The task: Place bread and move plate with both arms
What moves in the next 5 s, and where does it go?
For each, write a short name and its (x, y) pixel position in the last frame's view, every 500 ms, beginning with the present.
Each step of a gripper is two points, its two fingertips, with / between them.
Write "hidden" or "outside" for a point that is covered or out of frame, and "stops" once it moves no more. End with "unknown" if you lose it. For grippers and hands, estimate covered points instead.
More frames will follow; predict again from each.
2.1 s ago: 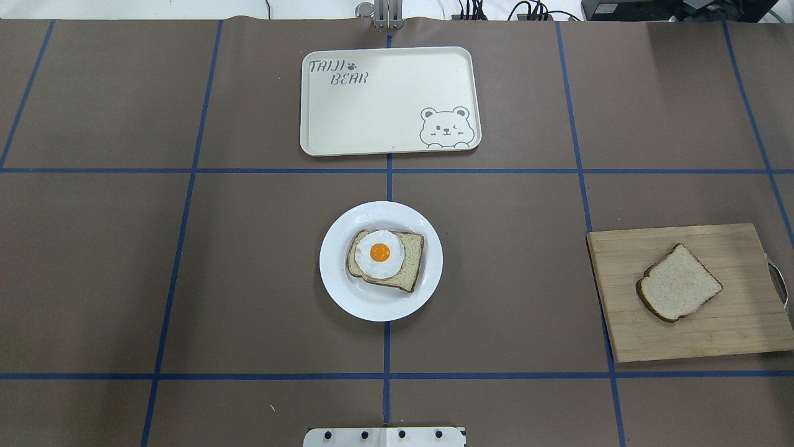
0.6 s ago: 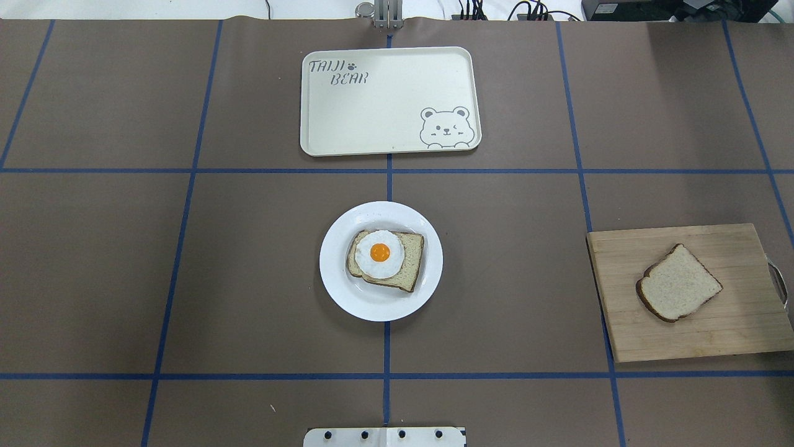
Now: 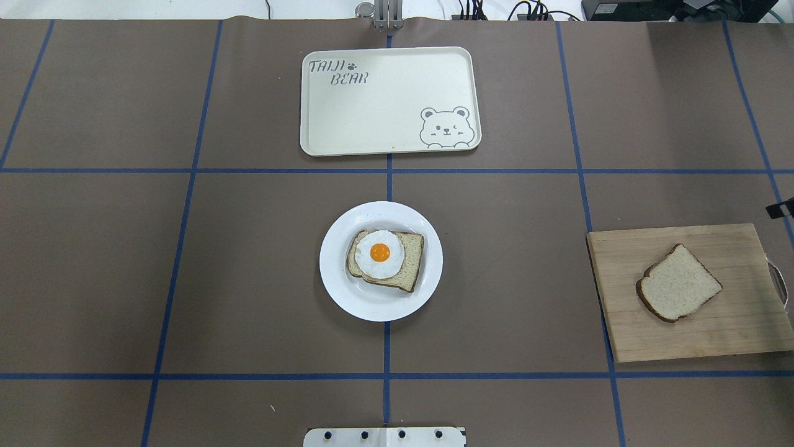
robot's right gripper: (753, 240)/(784, 221) (719, 264)/(750, 249) (707, 278)/(732, 265) (697, 282)/(716, 272) (694, 284)/(709, 277) (699, 282)/(703, 279) (705, 282)/(709, 280) (707, 283)/(710, 282) (715, 281)/(717, 280) (719, 278)/(720, 277) (711, 267)/(712, 266)

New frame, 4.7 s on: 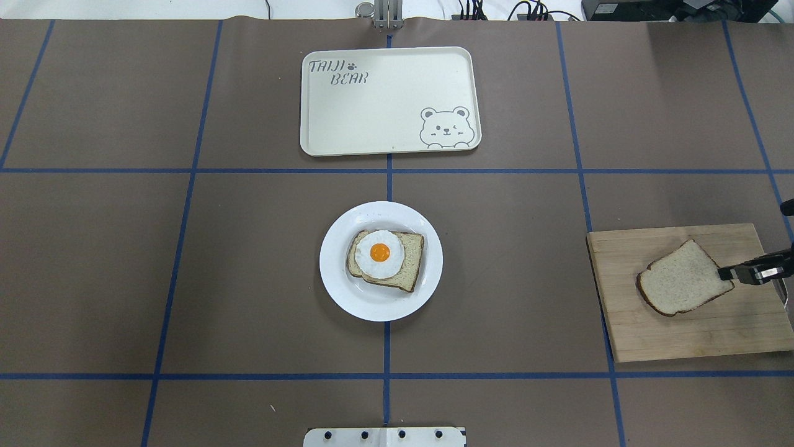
plain bread slice: (684, 278) (668, 268) (640, 247) (536, 209) (456, 183) (410, 218) (373, 249) (373, 253) stops
robot's left gripper: outside outside outside outside outside outside outside outside outside outside (16, 105)/(58, 113)
robot's right gripper: (718, 275)/(720, 274) (704, 262)/(705, 262) (667, 231)/(668, 231) (587, 189)/(588, 190) (467, 188)/(468, 188) (396, 234)/(398, 235) (397, 258)/(399, 259) (398, 253)/(416, 257) (432, 195)/(473, 207) (526, 140)/(572, 145) (670, 144)/(716, 138)

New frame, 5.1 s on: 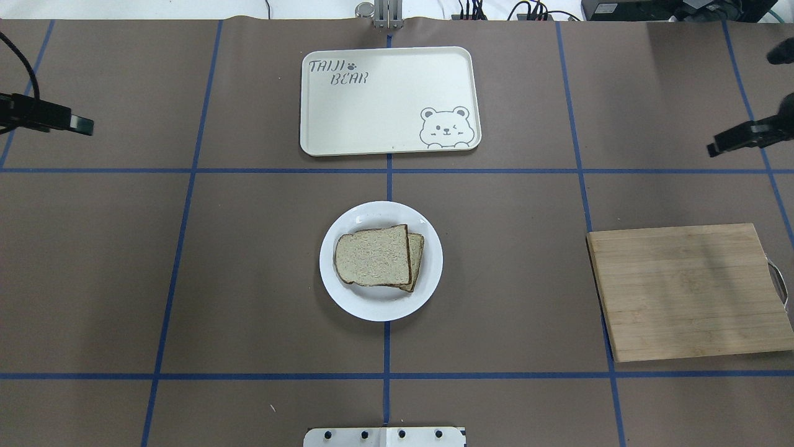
plain bread slice: (373, 256) (373, 256) (373, 256) (373, 256) (373, 256) (376, 256) (391, 258) (404, 244) (409, 178) (412, 95) (394, 77)
white round plate: (381, 261) (381, 261) (381, 261) (381, 261) (381, 261) (383, 261) (395, 260) (407, 246) (411, 182) (411, 98) (391, 80)
egg-topped bread slice: (386, 260) (386, 260) (386, 260) (386, 260) (386, 260) (388, 260) (399, 260) (410, 245) (414, 181) (414, 97) (394, 80)
robot's left gripper: (44, 120)/(84, 124) (137, 180)/(168, 163) (232, 231)/(260, 213) (299, 271)/(322, 258) (324, 290)/(342, 279) (346, 289)/(355, 282) (356, 291)/(360, 288) (368, 287)/(369, 285) (376, 217)/(377, 216) (386, 128)/(386, 126) (370, 107)/(371, 105)
robot's right gripper: (706, 151)/(752, 143) outside outside stops

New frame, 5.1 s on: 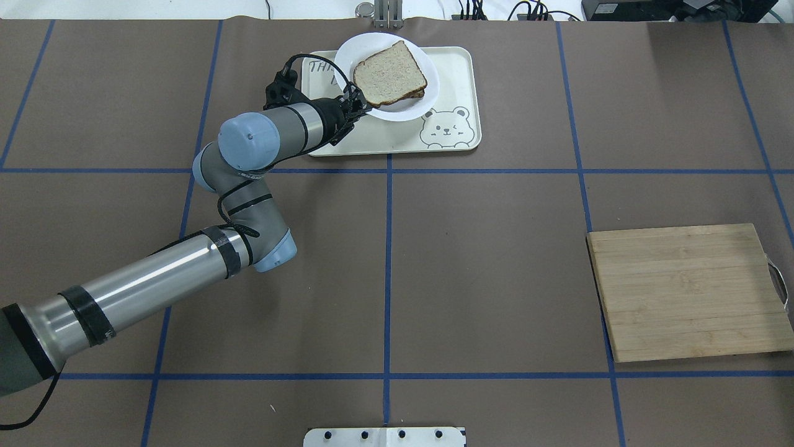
robot's left gripper: (369, 107)/(369, 106) (368, 120)/(377, 105) (318, 132)/(347, 103) (159, 88)/(199, 77) outside/(15, 95) outside outside outside outside stops

